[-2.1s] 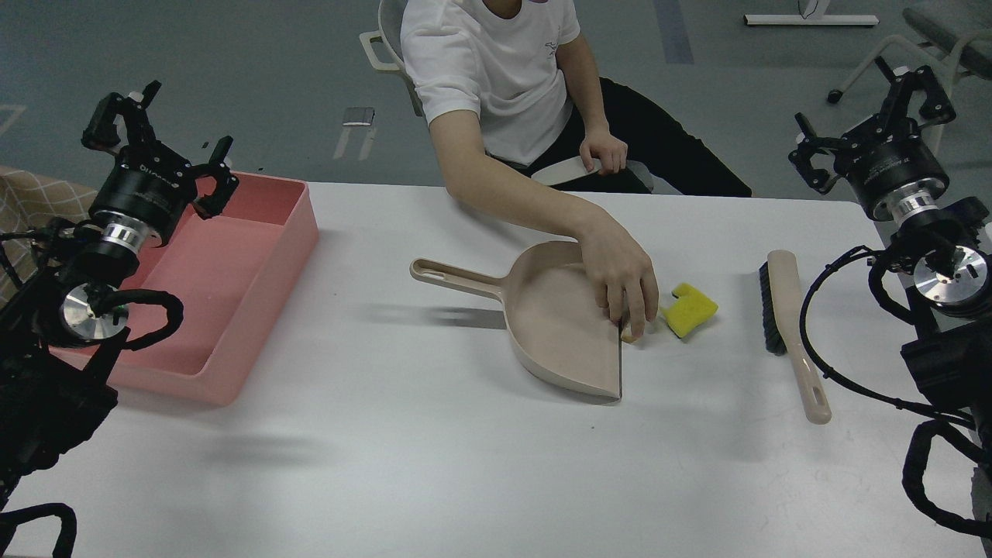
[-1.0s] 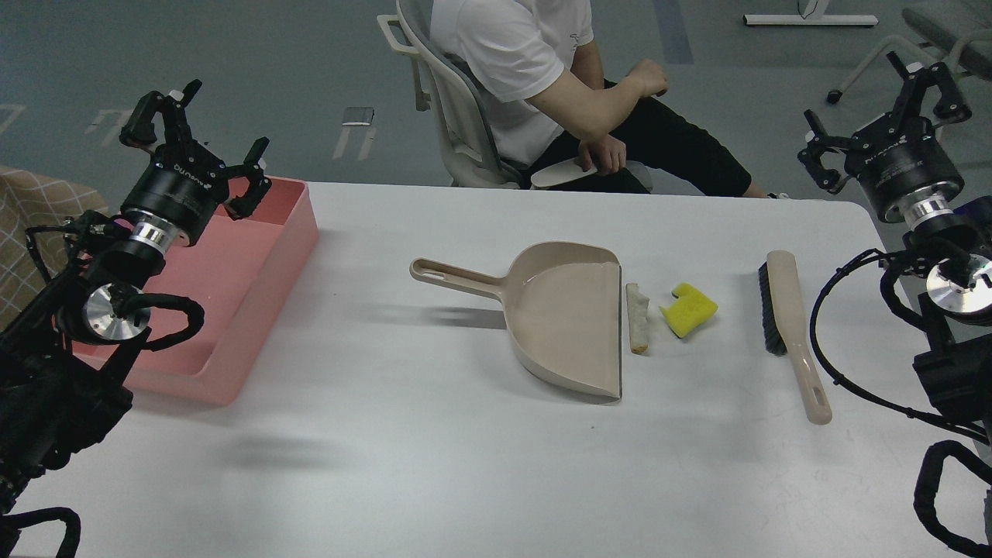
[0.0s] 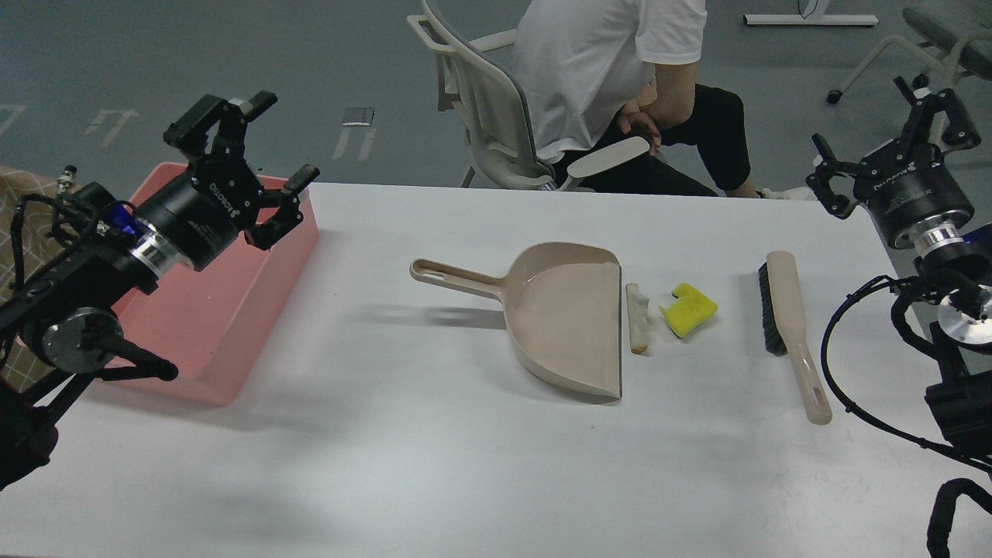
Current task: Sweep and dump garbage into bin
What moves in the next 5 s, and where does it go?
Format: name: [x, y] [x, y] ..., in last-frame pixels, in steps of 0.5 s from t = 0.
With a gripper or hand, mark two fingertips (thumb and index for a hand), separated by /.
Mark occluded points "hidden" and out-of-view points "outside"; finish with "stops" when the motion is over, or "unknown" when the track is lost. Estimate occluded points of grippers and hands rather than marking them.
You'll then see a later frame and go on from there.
beige dustpan: [550, 313] [550, 313] [550, 313] [550, 313] [550, 313] [554, 309] [567, 295] stops
hand on the right: outside outside outside outside outside [896, 82]/[914, 93] [961, 95]/[980, 105] outside outside outside outside
hand on the left: [626, 130]/[653, 149] [656, 125]/[674, 156] [695, 117]/[709, 147] [726, 113]/[728, 141] [758, 118]/[756, 136] [816, 121]/[812, 137] [873, 133]/[866, 149] outside outside outside outside
robot's left gripper: [272, 102]/[312, 169] [347, 236]/[350, 284] [411, 250]/[407, 291] [434, 244]/[431, 281] [441, 247]/[438, 277] [448, 256]/[447, 271] [450, 260]/[450, 263] stops
robot's right gripper: [902, 80]/[823, 131] [912, 96]/[833, 146] [921, 95]/[840, 145] [942, 104]/[860, 153] [940, 112]/[859, 160] [937, 117]/[857, 165] [950, 112]/[870, 162] [942, 145]/[936, 204] [821, 286]/[846, 306] [798, 343]/[828, 358] [776, 358]/[800, 372]

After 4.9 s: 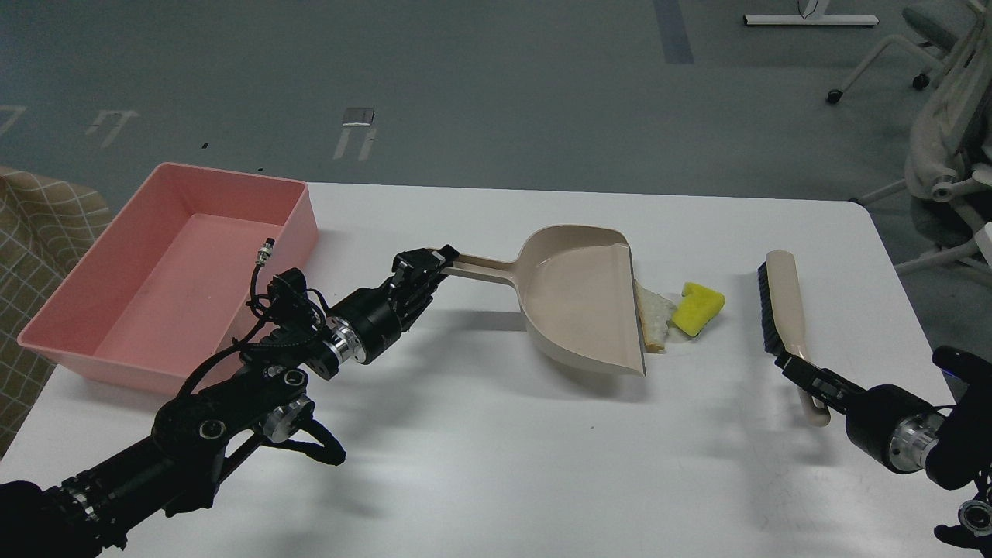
beige dustpan: [567, 295] [561, 291] [561, 291] [554, 299] [547, 305] [547, 305] [548, 305] [549, 305] [549, 301] [535, 275] [467, 167]
beige hand brush: [791, 327] [792, 330] [792, 327] [755, 329] [716, 330] [633, 303] [608, 247] [668, 321] [632, 318] [638, 291] [764, 283]
yellow sponge piece: [696, 308] [696, 308] [696, 308] [684, 309] [671, 310] [636, 303] [592, 305] [586, 307] [549, 308] [513, 285] [440, 183]
bread piece: [654, 316] [653, 316] [653, 316] [644, 318] [635, 320] [619, 323] [612, 321] [612, 321] [575, 315] [544, 286] [475, 180]
robot's left gripper: [451, 258]/[451, 258] [445, 255]/[445, 256] [445, 256]/[445, 256] [441, 257]/[441, 257] [439, 274]/[439, 274] [440, 268]/[440, 268] [440, 265]/[440, 265] [442, 266]/[442, 266] [441, 263]/[441, 264] [431, 249]/[431, 249] [357, 168]/[357, 168]
robot's right gripper: [777, 358]/[805, 373] [783, 362]/[797, 370] [790, 364]/[790, 364] [753, 374]/[753, 374] [724, 371]/[724, 371] [639, 341]/[639, 341] [598, 282]/[598, 282] [678, 360]/[678, 360] [614, 375]/[614, 375] [643, 324]/[643, 324] [784, 309]/[784, 309]

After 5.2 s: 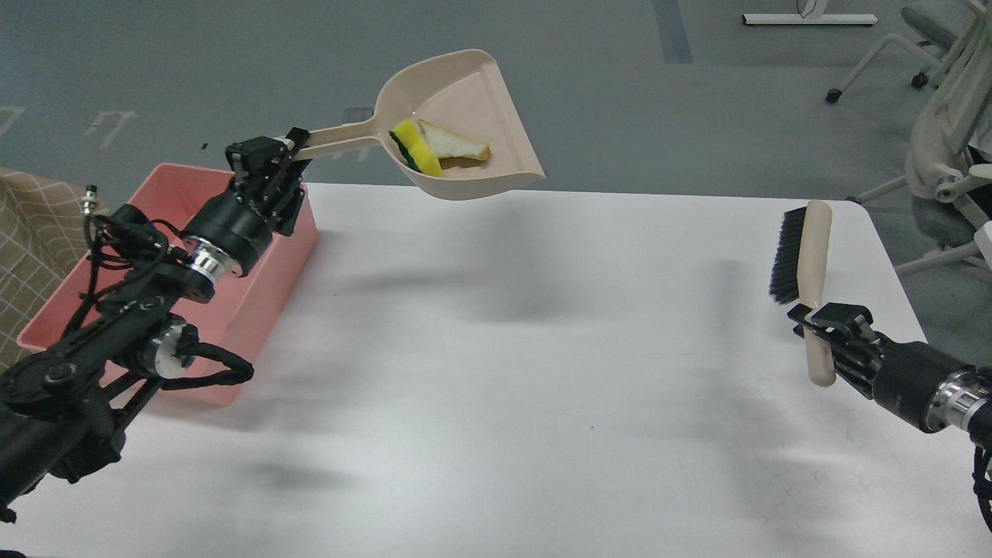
beige dustpan: [443, 129] [216, 84] [102, 101] [55, 145] [66, 195] [121, 142] [271, 79] [507, 186] [543, 273] [541, 317] [539, 318]
beige hand brush: [808, 281] [818, 281] [817, 276] [813, 262] [810, 242] [811, 244] [821, 255] [837, 268] [820, 308] [805, 350] [786, 362]
yellow sponge piece: [414, 147] [185, 108] [69, 124] [37, 173] [134, 244] [251, 277] hidden hidden hidden hidden hidden
bread piece: [451, 143] [230, 100] [115, 120] [78, 172] [145, 247] [236, 285] stops
robot's left gripper: [297, 139]/[298, 139] [27, 106]/[27, 107] outside outside outside outside outside [399, 148]/[399, 148] [440, 257]/[439, 258] [431, 260]/[429, 267] [430, 248]/[417, 287]
robot's right gripper: [795, 317]/[795, 317] [803, 317]/[803, 317] [802, 309]/[802, 309] [802, 298]/[802, 298] [798, 274]/[798, 274] [791, 278]/[791, 278] [820, 293]/[820, 293] [828, 318]/[828, 318] [816, 368]/[816, 368] [798, 401]/[798, 401] [776, 407]/[786, 413]

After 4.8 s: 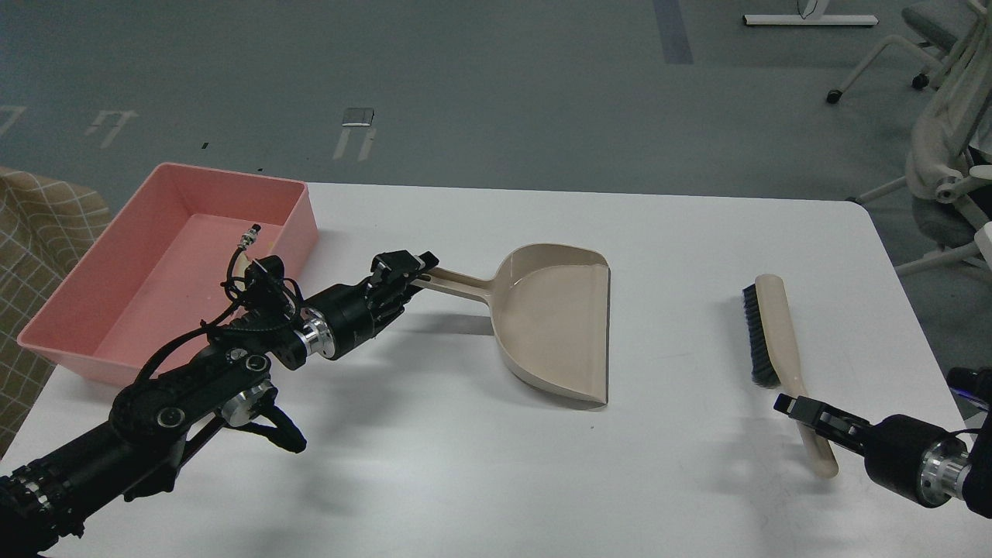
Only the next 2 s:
robot's left gripper: [432, 253]/[420, 286] [418, 241]/[405, 280] [386, 188]/[379, 236] [317, 64]/[333, 128] outside
robot's right gripper: [780, 407]/[783, 408] [770, 401]/[795, 416] [783, 355]/[821, 379] [894, 235]/[923, 273] [933, 7]/[862, 78]

